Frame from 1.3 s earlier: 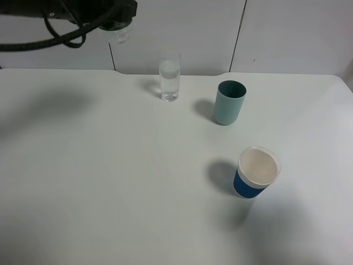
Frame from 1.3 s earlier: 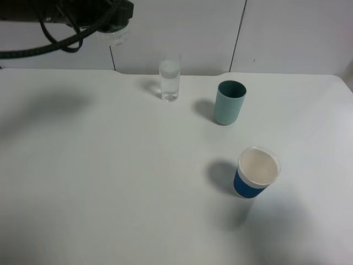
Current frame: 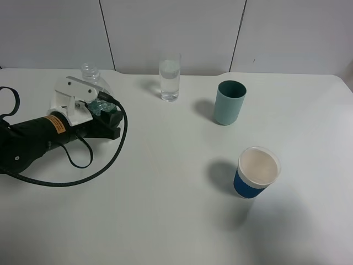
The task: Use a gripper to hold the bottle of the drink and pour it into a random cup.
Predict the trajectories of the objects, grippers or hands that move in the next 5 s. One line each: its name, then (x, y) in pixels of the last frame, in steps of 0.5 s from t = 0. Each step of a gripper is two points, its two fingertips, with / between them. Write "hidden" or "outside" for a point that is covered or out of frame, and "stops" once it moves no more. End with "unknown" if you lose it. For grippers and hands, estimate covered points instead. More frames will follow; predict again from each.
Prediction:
clear plastic bottle with green label: (100, 98) (107, 108) (112, 114) (114, 117) (117, 120) (119, 123) (118, 123) (116, 123) stops
gripper: (121, 113)/(94, 104) (127, 122)/(101, 112) (131, 127)/(106, 117) (134, 129)/(108, 119) (135, 132)/(110, 121) (136, 134)/(111, 122) (136, 134)/(111, 122) (137, 136)/(104, 118) (112, 131)/(83, 115) outside outside

